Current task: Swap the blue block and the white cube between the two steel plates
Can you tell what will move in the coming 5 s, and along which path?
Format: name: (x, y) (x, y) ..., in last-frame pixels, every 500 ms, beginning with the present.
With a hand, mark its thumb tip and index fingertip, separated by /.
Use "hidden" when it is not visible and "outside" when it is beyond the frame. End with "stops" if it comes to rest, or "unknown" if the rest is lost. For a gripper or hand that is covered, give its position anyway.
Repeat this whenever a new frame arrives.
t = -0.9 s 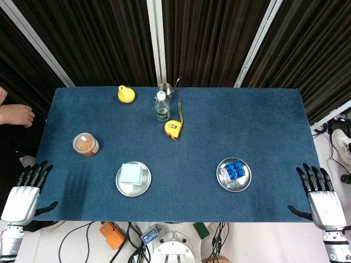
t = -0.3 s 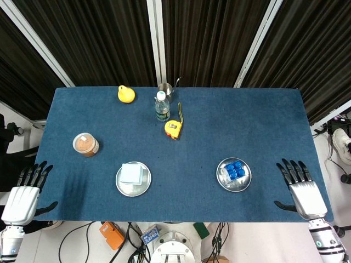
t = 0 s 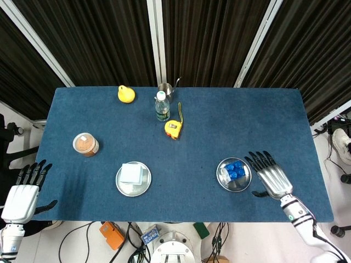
blue studded block: (235, 170) (233, 169) (229, 164) (197, 161) (185, 156) (185, 155) stops
white cube: (131, 174) (131, 174) (131, 174) (131, 174) (131, 174) (131, 174) (131, 174) (136, 174) (162, 178) (188, 180) (194, 179)
left robot hand: (57, 201)/(52, 164) (56, 201)/(50, 164) (56, 201)/(50, 164) (59, 202)/(56, 165) (67, 202)/(66, 165) (101, 199)/(109, 165) (126, 193)/(136, 161) (138, 186)/(146, 161) (165, 188)/(172, 165) (192, 190)/(200, 165) (200, 181)/(210, 146)
right robot hand: (252, 192)/(245, 157) (236, 181)/(229, 157) (231, 174)/(222, 154) (200, 171)/(189, 151) (195, 169)/(185, 148) (238, 185)/(234, 152) (271, 199)/(274, 161) (282, 203)/(289, 164) (285, 201)/(294, 162) (288, 199)/(298, 160) (291, 198)/(302, 159)

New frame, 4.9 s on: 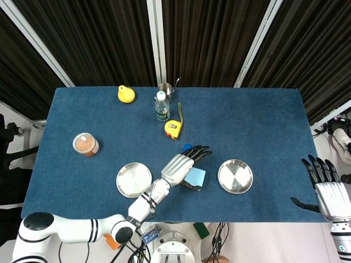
blue studded block: (187, 154) (189, 154) (189, 154) (189, 155) (165, 159) (142, 167) (131, 177) (135, 176) stops
white cube: (194, 179) (194, 179) (194, 179) (194, 179) (194, 179) (194, 179) (194, 179) (194, 179) (194, 179) (198, 176) (224, 169)
left robot hand: (201, 188)/(212, 152) (195, 152)/(200, 121) (186, 165)/(200, 135) (182, 163)/(191, 144) (160, 170)/(166, 149) (138, 178)/(143, 156) (126, 188)/(131, 165) (118, 191)/(124, 159) (98, 195)/(100, 158) (89, 195)/(89, 158) (89, 194)/(89, 157)
right robot hand: (291, 198)/(302, 159) (291, 198)/(302, 159) (292, 199)/(302, 160) (292, 199)/(302, 160) (291, 201)/(301, 161) (289, 202)/(298, 163) (283, 204)/(290, 164) (248, 199)/(244, 161) (202, 196)/(192, 161) (192, 188)/(185, 164) (218, 178)/(213, 157)

